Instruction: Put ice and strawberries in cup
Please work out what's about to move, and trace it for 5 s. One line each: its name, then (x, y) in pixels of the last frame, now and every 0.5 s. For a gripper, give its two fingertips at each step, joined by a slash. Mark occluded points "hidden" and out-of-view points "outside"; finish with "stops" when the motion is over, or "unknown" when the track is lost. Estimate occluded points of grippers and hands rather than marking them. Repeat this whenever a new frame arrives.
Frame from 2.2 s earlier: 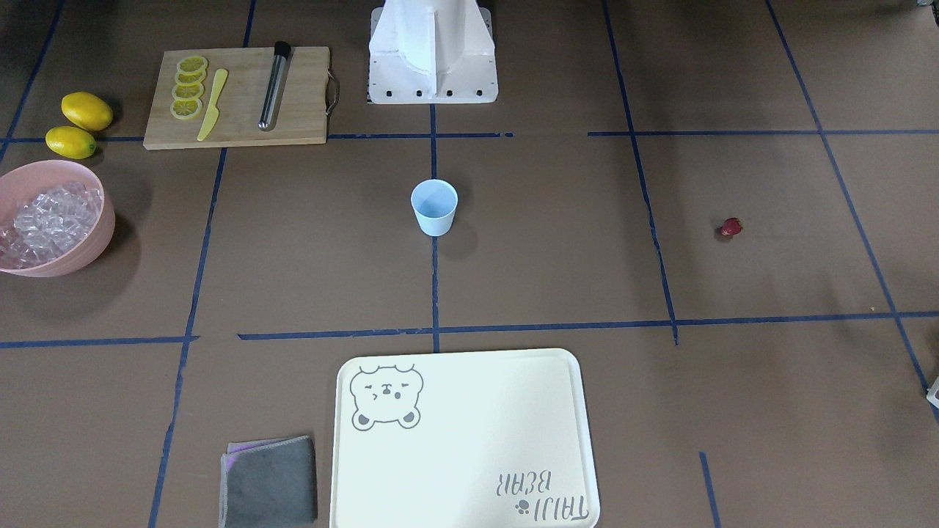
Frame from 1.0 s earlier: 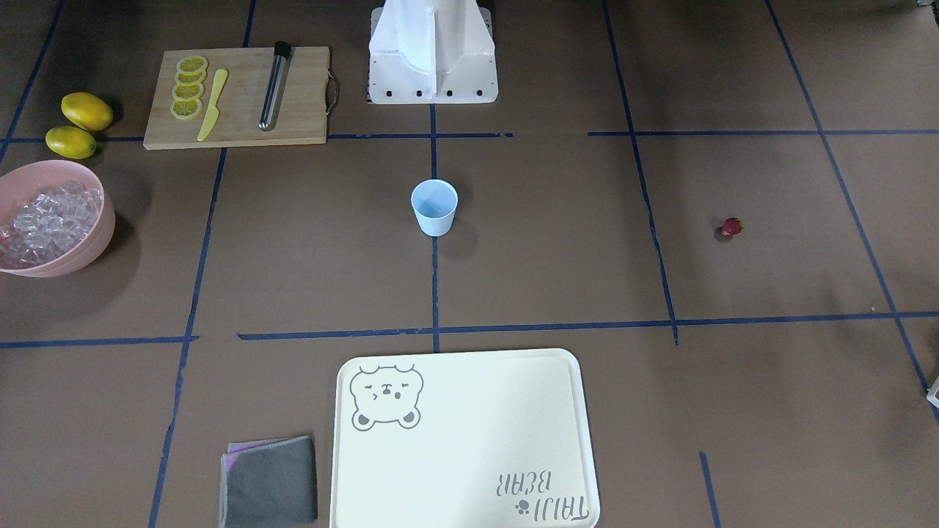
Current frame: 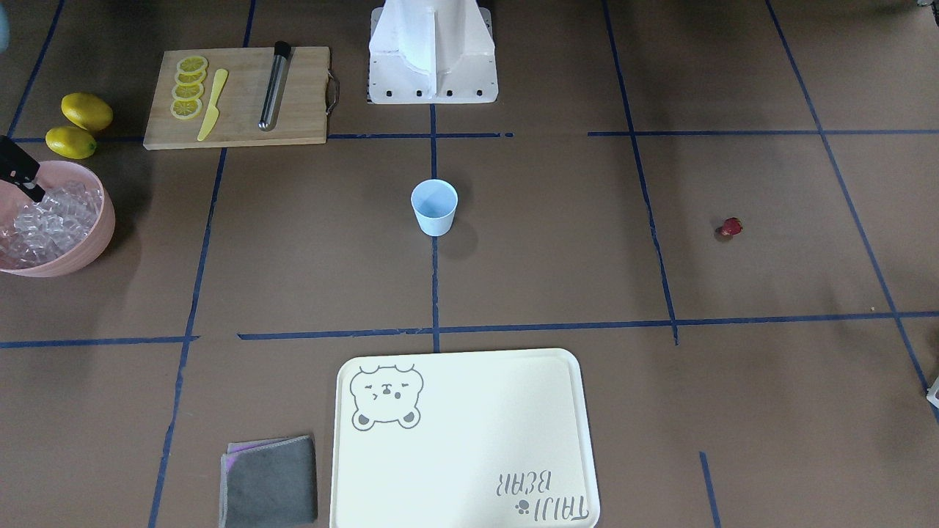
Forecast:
clear ice cube: (43, 202) (43, 202) (43, 202) (43, 202) (44, 201) (51, 196) (86, 190) (209, 189) (318, 185) (412, 180) hidden
robot's right gripper: (43, 200)/outside (55, 194)/(5, 200) (64, 198)/(19, 203) (64, 200)/(26, 204) (54, 201)/(41, 202) (61, 192)/(48, 195) (95, 191)/(80, 194) (227, 189)/(213, 192) (379, 178)/(365, 179) (434, 175)/(421, 176) (443, 174)/(422, 174)

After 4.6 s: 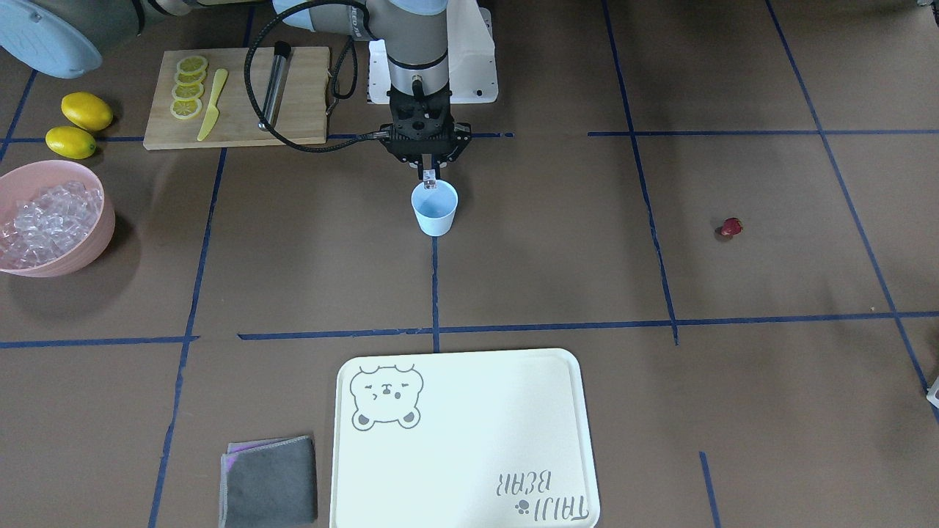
clear ice cube: (430, 179) hidden hidden (434, 213) stops
robot's right gripper: (437, 174)/(424, 175) (446, 173)/(420, 174) (457, 171)/(403, 173) (423, 185)/(365, 190) (298, 194)/(235, 207) (140, 204)/(70, 224) (41, 194)/outside (30, 198)/outside (64, 209)/(5, 220) (77, 216)/(30, 221) (77, 214)/(38, 217)

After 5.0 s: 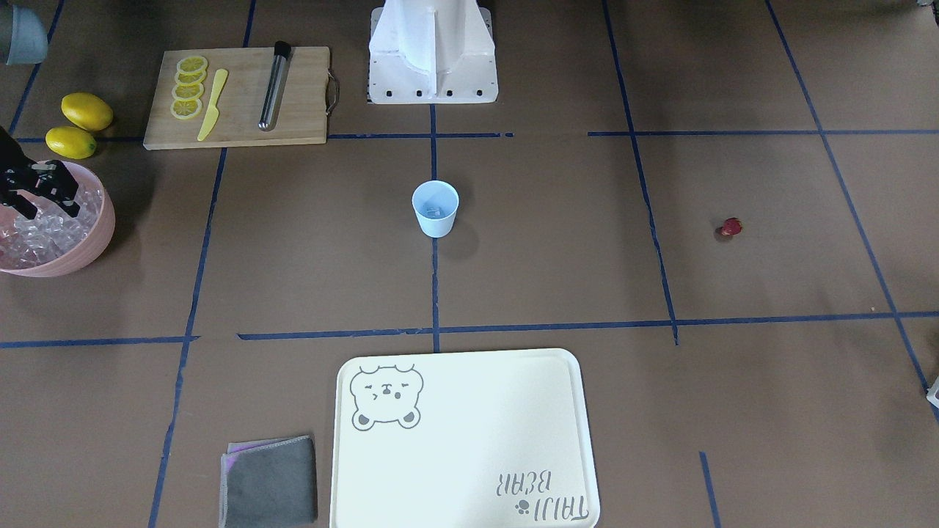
clear ice cube: (53, 221) (53, 221) (53, 221) (53, 221) (53, 221) (53, 221) (53, 221) (53, 221) (62, 213) (71, 205) (154, 199)
robot's right gripper: (77, 214)/(38, 217) (80, 214)/(42, 216) (79, 214)/(43, 216) (76, 214)/(42, 216) (73, 216)/(43, 217) (74, 217)/(44, 219) (72, 219)/(46, 220) (71, 219)/(47, 220) (68, 218)/(53, 219) (79, 199)/(63, 201) (174, 199)/(156, 202)

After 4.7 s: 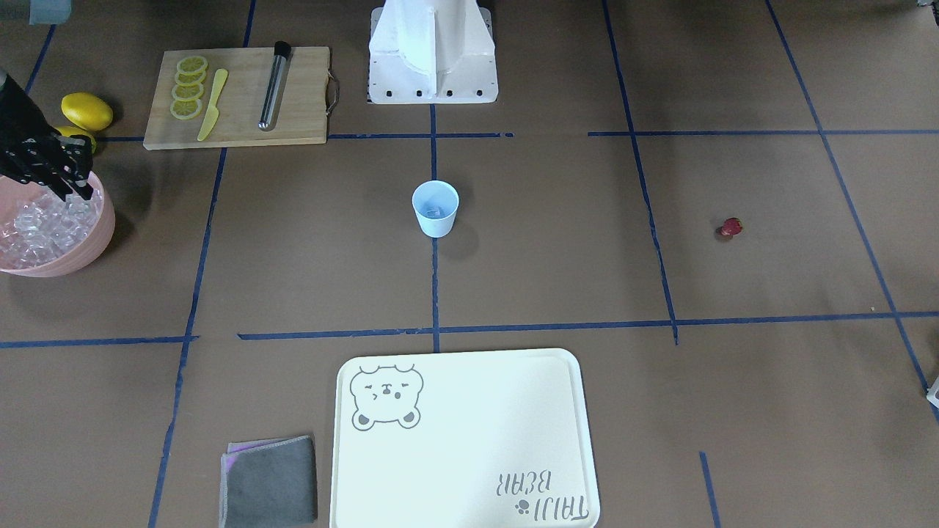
clear ice cube: (75, 201) (222, 196) (363, 193) (397, 202) (431, 211) stops
robot's right gripper: (109, 199)/(92, 201) (240, 189)/(223, 192) (377, 184)/(361, 186) (436, 184)/(421, 185) (448, 182)/(414, 185) (434, 190)/(379, 194) (305, 199)/(243, 212) (142, 199)/(73, 218) (69, 202)/(2, 220) (53, 217)/outside (42, 220)/outside

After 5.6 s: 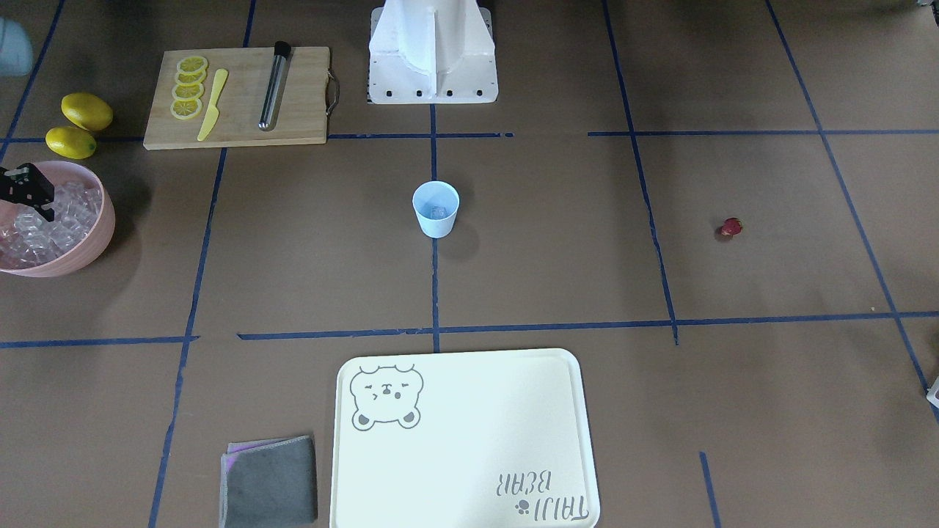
clear ice cube: (26, 220) (26, 220) (28, 218) (30, 216) (74, 210) (188, 198) (301, 187) (396, 181) (439, 187) (439, 196) (439, 206)
robot's right gripper: (53, 219)/outside (55, 216)/(6, 227) (46, 218)/(12, 225) (41, 219)/(24, 223) (59, 213)/(41, 217) (150, 216)/(132, 220) (304, 191)/(287, 194) (417, 178)/(401, 180) (447, 184)/(432, 185) (451, 185)/(418, 187) (453, 186)/(398, 189)

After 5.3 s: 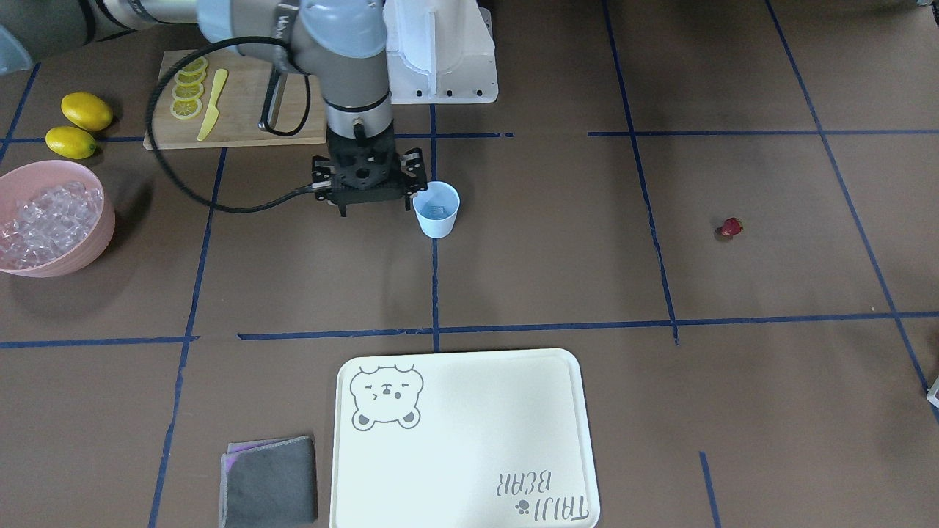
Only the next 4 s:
robot's left gripper: outside outside outside outside outside/(887, 165) (878, 196)/(822, 188) (806, 215)/(756, 210) (768, 225)/(721, 221) (758, 228)/(720, 224)
robot's right gripper: (408, 205)/(349, 211) (272, 236)/(208, 252) (104, 250)/(31, 277) outside outside outside stops

